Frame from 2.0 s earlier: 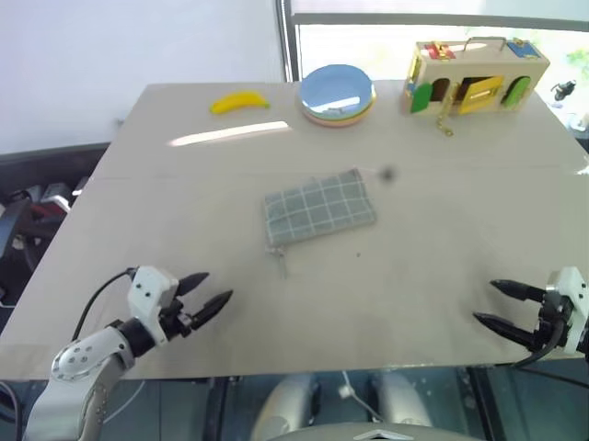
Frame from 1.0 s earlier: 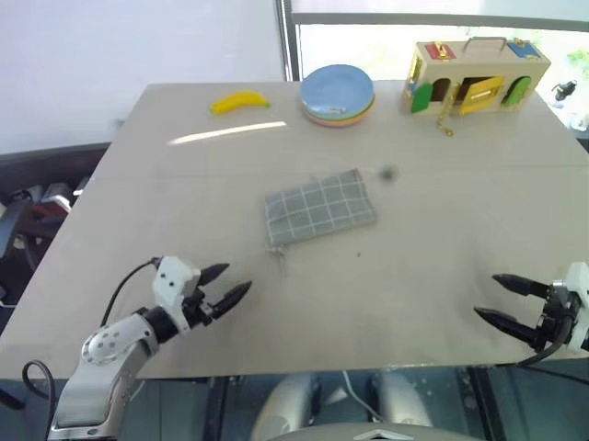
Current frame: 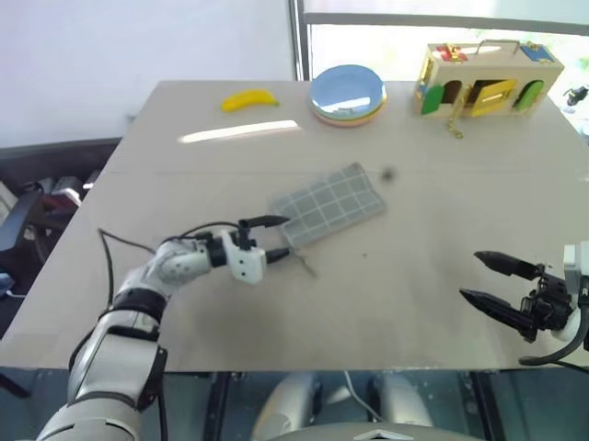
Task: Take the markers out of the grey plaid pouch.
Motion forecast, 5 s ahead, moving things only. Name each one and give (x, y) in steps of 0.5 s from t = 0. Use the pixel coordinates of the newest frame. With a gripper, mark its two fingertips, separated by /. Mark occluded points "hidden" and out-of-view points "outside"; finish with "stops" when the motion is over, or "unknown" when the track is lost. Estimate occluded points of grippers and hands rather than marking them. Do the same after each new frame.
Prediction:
grey plaid pouch: (328, 206) (328, 197) (362, 192) (377, 198) (380, 202) (389, 200) (403, 198) (403, 201) (408, 208) (423, 228) (413, 244)
left gripper: (290, 219)/(294, 250) (316, 213)/(310, 222) (344, 208)/(338, 218) (356, 212)/(350, 223) (362, 220)/(354, 230) (358, 215)/(356, 224) (354, 209)/(357, 216) (357, 209)/(360, 216) (360, 210)/(363, 218) (376, 219)/(380, 228) (373, 241)/(376, 246)
right gripper: (474, 254)/(459, 290) (476, 255)/(460, 290) (399, 218)/(375, 249) (379, 225)/(358, 250) (387, 235)/(383, 240) (426, 196)/(411, 208) (467, 149)/(438, 171) (419, 182)/(416, 186) (407, 204)/(405, 208) (398, 217)/(391, 222) (389, 240)/(386, 246)

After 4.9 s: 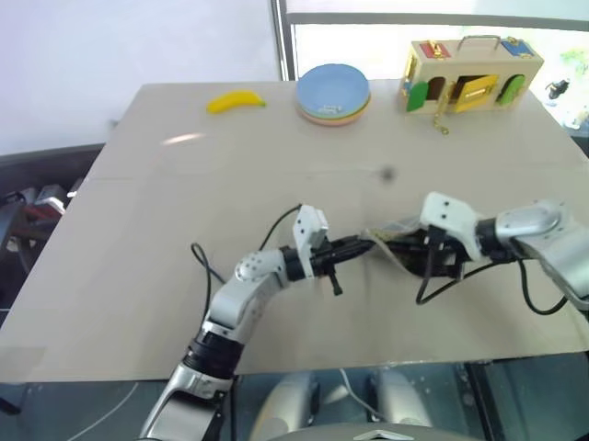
grey plaid pouch: (415, 244) (405, 243) (408, 244) (409, 245) (409, 246) (410, 245) (410, 245) (410, 245) (410, 236) (405, 222) (398, 215)
black marker with red cap: hidden hidden hidden hidden hidden hidden hidden hidden hidden (469, 239) (491, 258)
left gripper: (372, 238)/(375, 243) (376, 253)/(380, 257) (375, 248)/(378, 253) (375, 249)/(378, 255) (375, 250)/(379, 255) (377, 249)/(381, 255) (377, 249)/(381, 255) (377, 249)/(381, 255) (372, 236)/(377, 240) (359, 224)/(364, 227) (355, 226)/(359, 229)
right gripper: (389, 238)/(386, 244) (388, 249)/(386, 255) (393, 250)/(390, 255) (395, 250)/(392, 255) (396, 252)/(393, 255) (398, 251)/(395, 255) (398, 252)/(396, 256) (399, 252)/(396, 256) (398, 240)/(395, 244) (456, 243)/(454, 250) (519, 274)/(514, 283)

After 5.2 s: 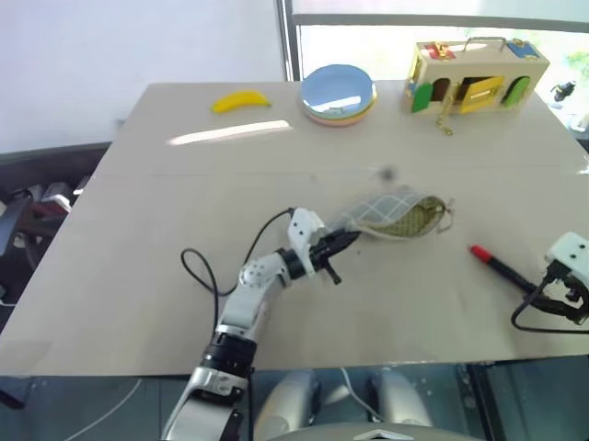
grey plaid pouch: (396, 215) (394, 216) (398, 223) (400, 229) (402, 235) (405, 239) (412, 237) (410, 217) (399, 213) (393, 215) (388, 213)
green highlighter: hidden hidden hidden hidden hidden (400, 246) (411, 241) (414, 217) (404, 212) hidden hidden
left gripper: (356, 230)/(361, 232) (359, 232)/(364, 236) (364, 234)/(369, 239) (368, 237)/(372, 242) (371, 241)/(375, 245) (374, 243)/(379, 247) (374, 241)/(378, 245) (361, 221)/(366, 224) (359, 229)/(363, 232) (364, 234)/(369, 238) (362, 234)/(366, 237)
right gripper: (534, 289)/(526, 299) (468, 254)/(459, 262) (401, 230)/(399, 237) (398, 231)/(396, 241) (395, 232)/(392, 244) (400, 235)/(399, 249) (420, 238)/(416, 252) (458, 224)/(452, 240) (443, 204)/(431, 224) (395, 217)/(386, 229) (392, 212)/(388, 223)

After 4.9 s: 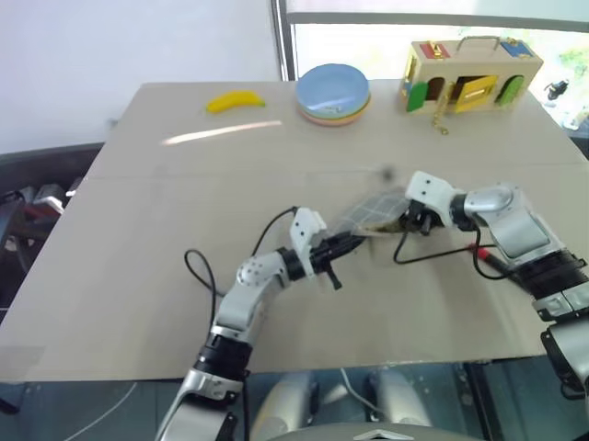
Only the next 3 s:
grey plaid pouch: (388, 215) (387, 206) (385, 203) (348, 193) (322, 196) stops
black marker with red cap: (503, 268) (508, 270) (508, 270) (507, 270) (504, 273) (499, 280) (498, 281)
green highlighter: hidden (408, 212) (457, 224) (489, 234) (502, 245) stops
left gripper: (362, 233)/(366, 237) (363, 234)/(367, 237) (343, 219)/(348, 222) (308, 211)/(316, 216) (276, 228)/(290, 240) (248, 256)/(271, 276) (235, 279)/(262, 304)
right gripper: (387, 212)/(382, 225) (412, 209)/(410, 217) (473, 223)/(467, 234) (506, 237)/(494, 248) (505, 258)/(488, 274) (476, 284)/(454, 312) (478, 305)/(454, 338)

